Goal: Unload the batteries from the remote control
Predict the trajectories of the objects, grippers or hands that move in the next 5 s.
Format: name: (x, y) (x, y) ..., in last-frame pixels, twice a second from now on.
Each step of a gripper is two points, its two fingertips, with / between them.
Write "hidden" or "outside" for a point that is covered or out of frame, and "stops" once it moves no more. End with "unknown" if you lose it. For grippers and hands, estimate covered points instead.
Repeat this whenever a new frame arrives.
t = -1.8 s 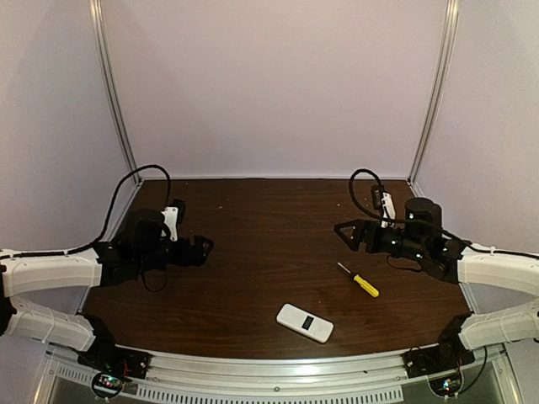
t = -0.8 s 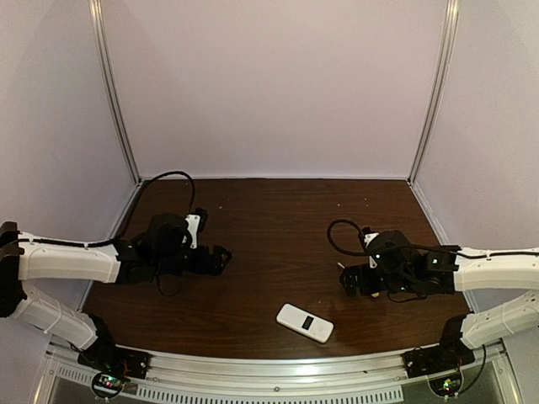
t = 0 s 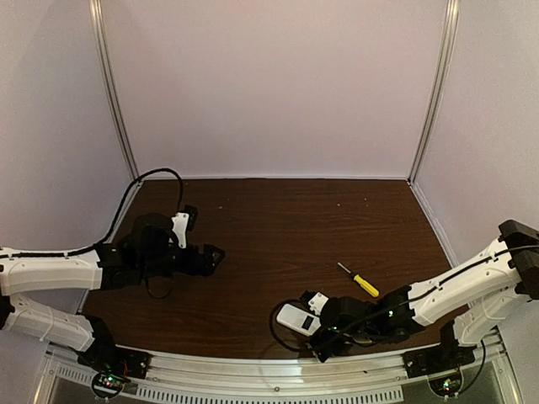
white remote control: (305, 323) (305, 323) (302, 314) (295, 304) (284, 295) (274, 288) (264, 288) (254, 288) (252, 286) (249, 286) (241, 271)
white battery cover: hidden hidden (314, 320) (309, 315) (301, 306) (292, 299) (284, 298) (275, 297) hidden (269, 293) (261, 275)
robot's left gripper: (196, 249)/(224, 254) (189, 249)/(216, 255) (192, 253)/(218, 261) (213, 264)/(232, 274) (226, 272)/(237, 281) (239, 282)/(246, 287) (244, 281)/(247, 285) (247, 283)/(248, 287) (248, 285)/(249, 286) (244, 282)/(245, 283) (233, 267)/(236, 269)
robot's right gripper: (303, 345)/(328, 320) (309, 340)/(325, 323) (305, 337)/(321, 322) (300, 313)/(316, 297) (293, 311)/(306, 290) (289, 309)/(301, 286) (279, 307)/(290, 283) (267, 308)/(278, 284) (267, 307)/(277, 282) (270, 303)/(297, 268) (282, 277)/(315, 258)

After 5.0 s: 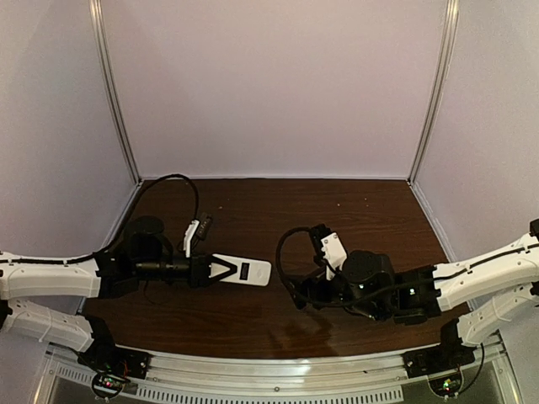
robot's right gripper: (282, 277)/(315, 259) (285, 281)/(317, 272) (274, 282)/(303, 273) (266, 278)/(290, 268) (260, 282)/(281, 276) (257, 273)/(273, 270) (253, 274)/(267, 271) stops

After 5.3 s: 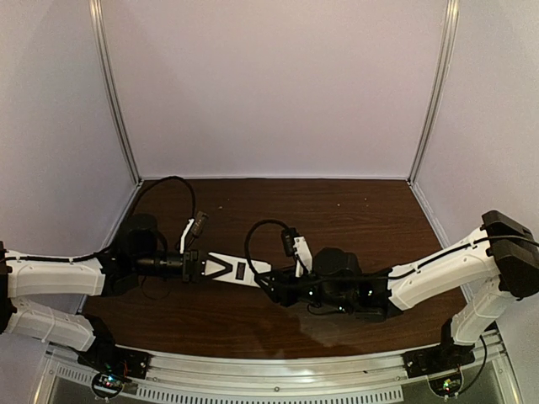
white remote control: (237, 270) (237, 270) (235, 271) (233, 272) (228, 268) (222, 260) (220, 258) (221, 259) (223, 259) (225, 260) (226, 262)
white battery cover: (259, 274) (258, 274) (256, 275) (254, 275) (257, 275) (267, 278) (282, 276) (283, 279) (284, 282) stops
robot's left gripper: (230, 267)/(231, 268) (229, 268)/(231, 269) (228, 269)/(229, 270) (227, 270)/(229, 270) (221, 266)/(223, 267) (214, 257)/(217, 257) (212, 256)/(215, 257) (212, 256)/(215, 257) (212, 257)/(215, 257) (217, 258)/(219, 258) (219, 259)/(220, 260)
robot's right gripper: (256, 276)/(267, 274) (261, 277)/(267, 275) (262, 275)/(264, 275) (260, 278)/(262, 277) (258, 277)/(260, 276) (262, 280)/(262, 280) (277, 279)/(277, 279) (288, 279)/(290, 279) (285, 280)/(297, 277) (272, 283)/(292, 274) (262, 286)/(276, 272)

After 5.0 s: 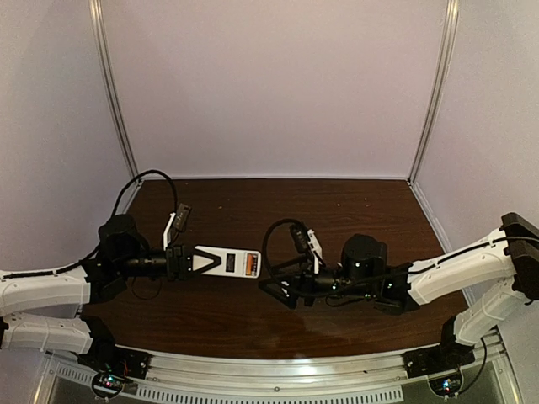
white remote control: (227, 262) (226, 262) (225, 263) (227, 268) (230, 276) (230, 277) (230, 277) (230, 274) (232, 273) (243, 283) (263, 296)
robot's left gripper: (220, 259)/(220, 260) (219, 259)/(219, 260) (218, 259)/(218, 260) (220, 259)/(218, 264) (225, 269)/(222, 275) (231, 273)/(229, 279) (231, 275)/(231, 277) (229, 272)/(230, 273) (230, 271)/(231, 272) (243, 282)/(244, 283) (270, 300)/(271, 300)
robot's right gripper: (260, 283)/(273, 269) (242, 277)/(249, 268) (234, 273)/(236, 269) (237, 276)/(239, 274) (240, 285)/(242, 282) (240, 283)/(242, 281) (240, 283)/(245, 277) (259, 272)/(277, 259) (313, 270)/(345, 261) (340, 279)/(375, 271) (342, 281)/(377, 273)

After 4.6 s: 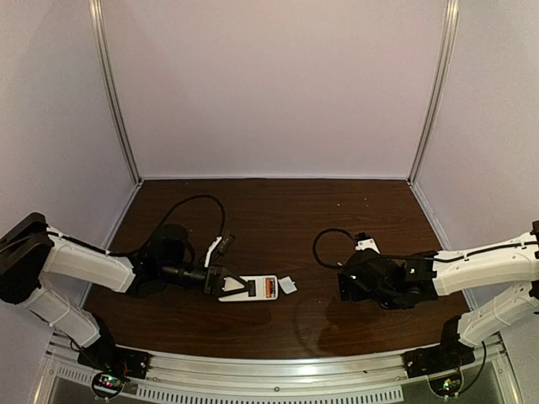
white remote control: (248, 289) (269, 299) (283, 304) stops
yellow-handled screwdriver: (360, 280) (360, 280) (360, 280) (360, 280) (360, 280) (361, 281) (360, 281) (359, 280) (358, 280) (355, 282) (335, 285)
robot's left gripper: (248, 287)/(250, 288) (275, 302)/(276, 302) (282, 304)/(285, 304) (279, 300)/(288, 302) (273, 286)/(291, 292) (263, 280)/(284, 287) (235, 278)/(259, 287) (229, 274)/(253, 283) (229, 275)/(252, 283) (227, 271)/(250, 280) (224, 267)/(248, 278)
robot's right gripper: (341, 279)/(376, 272) (343, 282)/(378, 274) (344, 282)/(378, 274) (344, 282)/(378, 274) (345, 282)/(379, 275) (349, 281)/(382, 275) (350, 286)/(379, 281) (351, 288)/(368, 285) (351, 290)/(365, 287) (354, 289)/(360, 288) (334, 298)/(339, 295)

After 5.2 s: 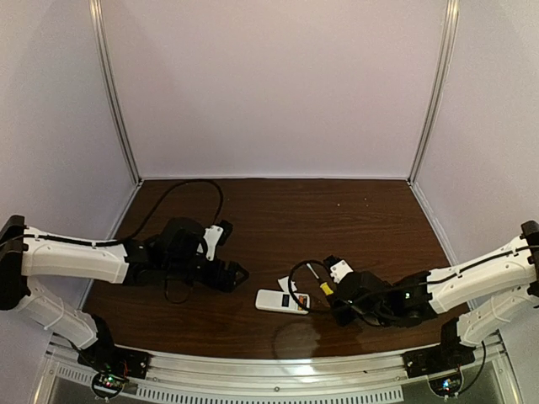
yellow-handled screwdriver: (325, 287) (301, 299) (286, 305) (283, 305) (278, 307) (276, 308) (277, 307) (278, 301) (277, 294) (268, 287) (265, 283)
robot's left gripper: (224, 265)/(248, 276) (238, 268)/(253, 280) (255, 278)/(261, 289) (262, 294)/(265, 303) (266, 297)/(268, 303) (267, 300)/(268, 303) (268, 302)/(268, 302) (266, 291)/(266, 292) (257, 286)/(257, 286) (244, 279)/(244, 279) (240, 275)/(240, 276)
robot's right gripper: (327, 299)/(333, 295) (309, 313)/(314, 308) (295, 320)/(300, 314) (294, 321)/(298, 314) (288, 322)/(293, 315) (288, 323)/(292, 316) (288, 323)/(293, 317) (280, 326)/(309, 292) (289, 299)/(311, 276) (284, 305)/(292, 282) (274, 302)/(276, 286)

